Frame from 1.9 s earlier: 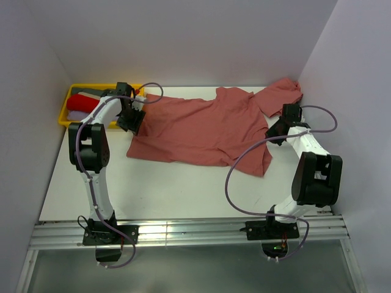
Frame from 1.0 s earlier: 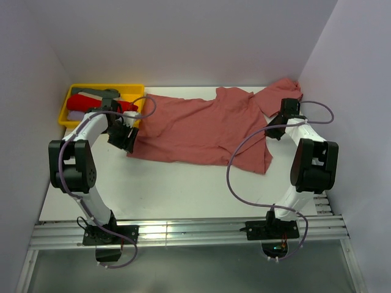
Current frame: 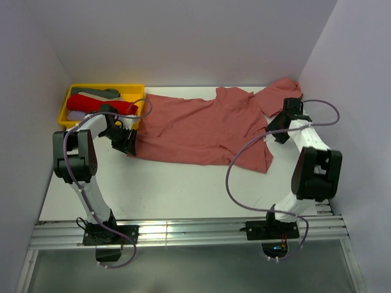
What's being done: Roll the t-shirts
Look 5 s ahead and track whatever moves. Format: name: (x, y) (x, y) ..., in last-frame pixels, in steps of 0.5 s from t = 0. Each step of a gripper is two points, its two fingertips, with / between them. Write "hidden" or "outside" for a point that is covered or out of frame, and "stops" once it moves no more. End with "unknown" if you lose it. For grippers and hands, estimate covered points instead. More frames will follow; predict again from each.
large salmon-red t-shirt: (205, 130) (205, 130) (205, 130) (205, 133) (203, 138) (202, 144) (201, 147) stops
robot's left gripper: (129, 153)/(135, 155) (131, 153)/(134, 153) (132, 152)/(135, 153) (133, 155)/(133, 155) (125, 161)/(125, 161) (120, 169)/(120, 169) (120, 172)/(121, 172) (117, 165)/(122, 167) (117, 154)/(123, 156) (119, 149)/(126, 152) (124, 149)/(130, 151)
robot's right gripper: (268, 133)/(276, 140) (265, 163)/(272, 170) (263, 171)/(265, 174) (273, 167)/(273, 167) (274, 170)/(274, 170) (264, 184)/(264, 184) (264, 186)/(269, 190) (244, 173)/(248, 177) (232, 173)/(236, 176) (231, 173)/(235, 176) (231, 172)/(231, 172)

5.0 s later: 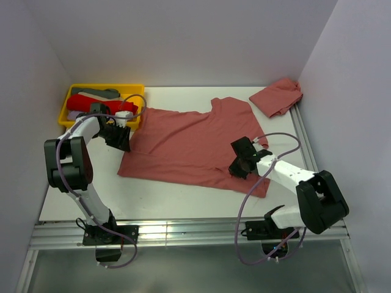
robot's left gripper: (124, 149)/(130, 151) (126, 148)/(130, 149) (124, 147)/(130, 149) (128, 147)/(134, 149) (130, 148)/(135, 149) (131, 147)/(131, 147) (127, 146)/(130, 147) (124, 135)/(131, 137) (122, 141)/(131, 145) (112, 160)/(123, 165) (113, 164)/(125, 169)
robot's right gripper: (232, 173)/(232, 173) (225, 152)/(226, 153) (225, 143)/(232, 148) (231, 151)/(238, 155) (229, 152)/(235, 155) (230, 148)/(235, 151) (231, 144)/(238, 148) (243, 139)/(251, 146) (258, 161)/(266, 171) (259, 175)/(267, 185) (257, 192)/(265, 202)

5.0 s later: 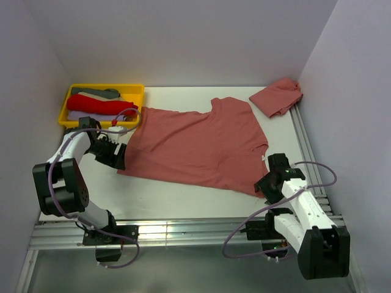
large salmon-red t-shirt: (201, 148) (201, 148) (200, 148) (198, 148) (196, 155) (195, 161) stops
robot's left gripper: (113, 164)/(125, 169) (115, 165)/(126, 169) (120, 164)/(124, 165) (121, 169)/(121, 169) (118, 184)/(118, 184) (117, 194)/(117, 194) (107, 174)/(116, 178) (117, 132)/(124, 134) (134, 130)/(141, 133) (133, 126)/(140, 129) (136, 127)/(140, 128)
robot's right gripper: (257, 192)/(265, 202) (260, 190)/(264, 195) (263, 189)/(263, 189) (265, 181)/(265, 181) (269, 183)/(269, 183) (269, 187)/(269, 187) (265, 184)/(272, 190) (254, 152)/(260, 158) (249, 142)/(254, 147) stops

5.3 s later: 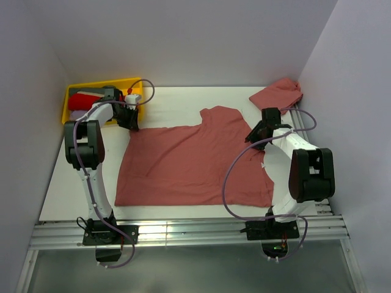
robot's left gripper: (135, 129)/(138, 130) (129, 124)/(135, 126) (126, 126)/(129, 127) (128, 131)/(133, 132) (131, 131)/(131, 131) (128, 122)/(128, 122) (130, 126)/(130, 126) (130, 127)/(130, 127) (129, 128)/(129, 128) (126, 125)/(126, 125) (126, 128)/(126, 128)
robot's right gripper: (247, 142)/(251, 146) (247, 143)/(252, 147) (248, 143)/(252, 147) (248, 143)/(252, 147) (248, 144)/(252, 147) (246, 132)/(250, 134) (243, 116)/(248, 120) (240, 110)/(246, 115) (240, 114)/(240, 115) (243, 112)/(243, 112) (251, 121)/(251, 121)

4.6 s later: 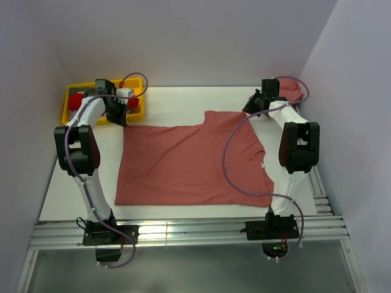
large salmon-red t-shirt: (196, 163) (195, 165) (194, 170) (194, 174) stops
robot's left gripper: (126, 126)/(126, 126) (125, 130)/(125, 130) (122, 136)/(122, 136) (121, 152)/(121, 152) (119, 160)/(119, 160) (121, 166)/(121, 166) (120, 173)/(123, 174) (115, 164)/(122, 167) (122, 148)/(128, 150) (130, 157)/(134, 158) (130, 158)/(134, 160)
robot's right gripper: (244, 110)/(244, 110) (252, 123)/(252, 123) (257, 135)/(257, 135) (261, 149)/(261, 149) (260, 162)/(260, 162) (259, 168)/(259, 168) (258, 169)/(260, 171) (259, 159)/(263, 163) (229, 146)/(233, 149) (215, 146)/(220, 148) (221, 150)/(222, 150)

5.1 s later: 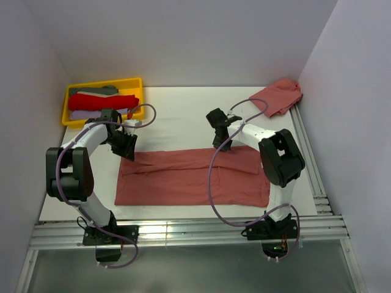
robot's right gripper: (221, 149)/(222, 150) (217, 145)/(222, 147) (219, 148)/(221, 148) (223, 148)/(223, 148) (226, 156)/(227, 157) (227, 159)/(227, 159) (228, 175)/(228, 175) (223, 181)/(229, 184) (225, 176)/(232, 180) (222, 183)/(228, 185) (223, 184)/(223, 184)

